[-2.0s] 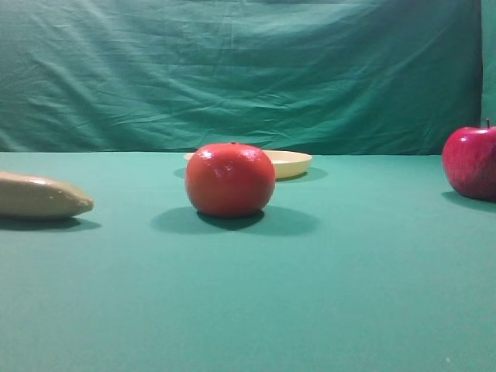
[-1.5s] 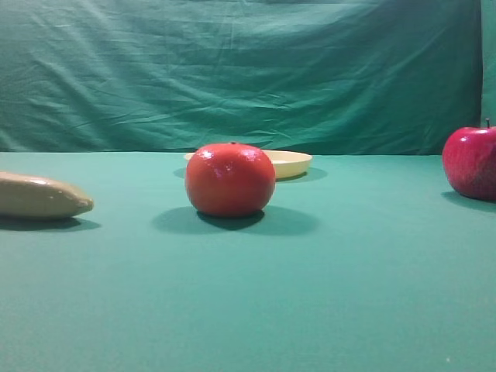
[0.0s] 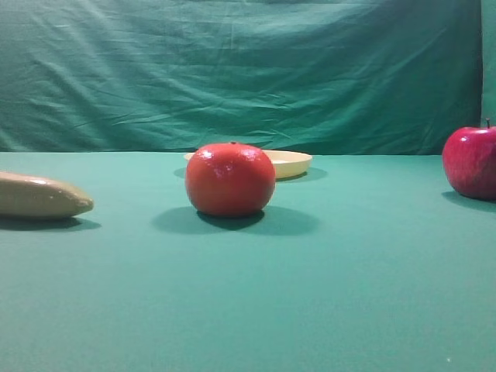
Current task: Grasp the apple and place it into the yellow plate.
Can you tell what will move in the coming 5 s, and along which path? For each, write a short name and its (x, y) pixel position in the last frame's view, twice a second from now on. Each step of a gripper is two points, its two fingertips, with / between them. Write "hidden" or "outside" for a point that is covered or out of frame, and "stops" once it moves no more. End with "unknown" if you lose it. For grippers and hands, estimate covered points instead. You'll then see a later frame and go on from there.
red apple: (484, 164) (484, 164) (484, 164) (484, 164) (484, 164) (484, 164) (484, 155) (420, 104) (312, 86) (264, 117) (257, 127)
black robot gripper: outside outside outside outside outside (458, 124)/(494, 118) (451, 154)/(494, 145) (387, 115)/(438, 101) (284, 95)/(334, 79) (242, 111)/(286, 99) (243, 90)/(282, 82)

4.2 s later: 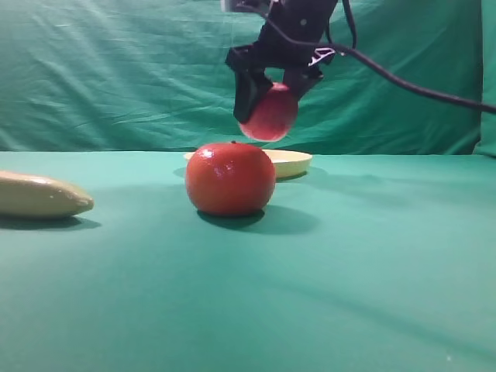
red apple: (268, 112) (261, 122) (253, 132) (246, 141) stops
black robot gripper: (242, 122)/(288, 108) (242, 101)/(284, 91) (243, 80)/(280, 74) (243, 60)/(277, 56) outside outside outside outside outside outside outside

